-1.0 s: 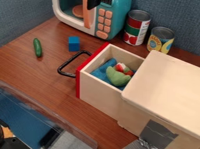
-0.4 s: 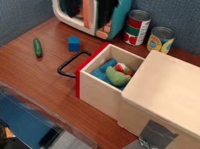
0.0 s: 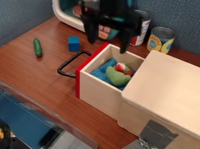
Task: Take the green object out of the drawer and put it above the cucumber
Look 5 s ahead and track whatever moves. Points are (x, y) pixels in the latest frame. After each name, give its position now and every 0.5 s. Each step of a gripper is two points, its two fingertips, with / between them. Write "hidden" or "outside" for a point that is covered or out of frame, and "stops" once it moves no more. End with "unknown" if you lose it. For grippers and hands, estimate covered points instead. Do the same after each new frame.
green and red plush toy: (119, 75) (119, 75) (119, 75) (119, 75) (119, 75) (120, 75) (120, 75) (121, 76) (122, 72) (117, 52) (109, 23)
black robot gripper: (92, 43)/(123, 53) (94, 55)/(125, 58) (97, 67)/(127, 63) (100, 69)/(128, 64) (103, 72)/(130, 66) (105, 75)/(129, 69) (106, 77)/(127, 71) (110, 78)/(122, 74) (114, 71)/(121, 69) (109, 49)/(116, 47) (98, 20)/(105, 17)

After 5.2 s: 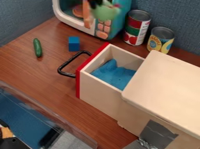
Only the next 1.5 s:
green and red plush toy: (105, 11) (74, 2) (51, 6) (42, 12)
black robot gripper: (93, 9)/(100, 5) outside (36, 6)/(41, 5) (36, 10)/(41, 8)

